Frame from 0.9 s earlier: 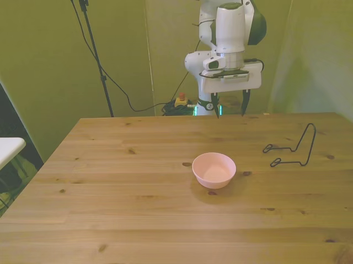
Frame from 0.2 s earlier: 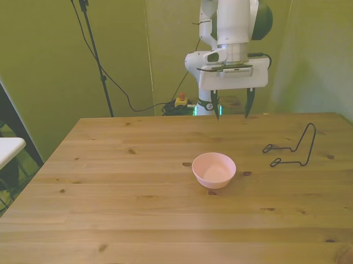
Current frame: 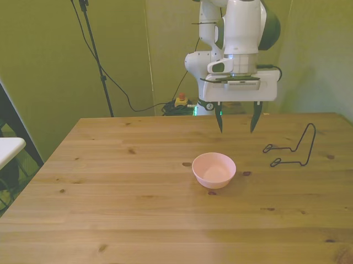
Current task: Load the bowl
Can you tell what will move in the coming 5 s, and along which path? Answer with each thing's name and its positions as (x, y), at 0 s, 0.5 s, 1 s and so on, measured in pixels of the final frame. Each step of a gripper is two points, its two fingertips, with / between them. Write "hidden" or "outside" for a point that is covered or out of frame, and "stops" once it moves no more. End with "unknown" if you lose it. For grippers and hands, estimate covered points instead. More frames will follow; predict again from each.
pink bowl: (214, 170) (214, 170) (214, 170) (214, 170) (214, 170) (214, 170) (210, 170) (219, 149) (238, 132) (263, 131) (283, 133)
gripper: (222, 127)/(249, 126) (228, 151)/(257, 154) (227, 164)/(255, 169) (222, 171)/(249, 176) (218, 172)/(242, 177) (223, 173)/(236, 175) (228, 174)/(230, 174) (229, 155)/(229, 155) (263, 124)/(263, 124) (280, 120)/(280, 120) (297, 120)/(297, 120)

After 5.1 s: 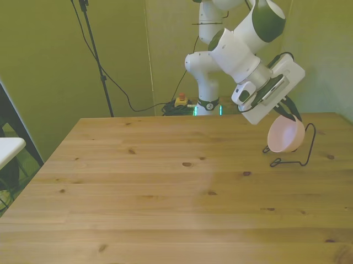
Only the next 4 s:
pink bowl: (286, 134) (291, 134) (294, 136) (293, 140) (293, 142) stops
gripper: (298, 120)/(298, 120) (303, 119)/(303, 119) (304, 120)/(304, 120) (303, 124)/(303, 124) (303, 127)/(303, 127) (302, 128)/(302, 128) (295, 129)/(300, 122) (261, 118)/(274, 102) (226, 114)/(245, 100)

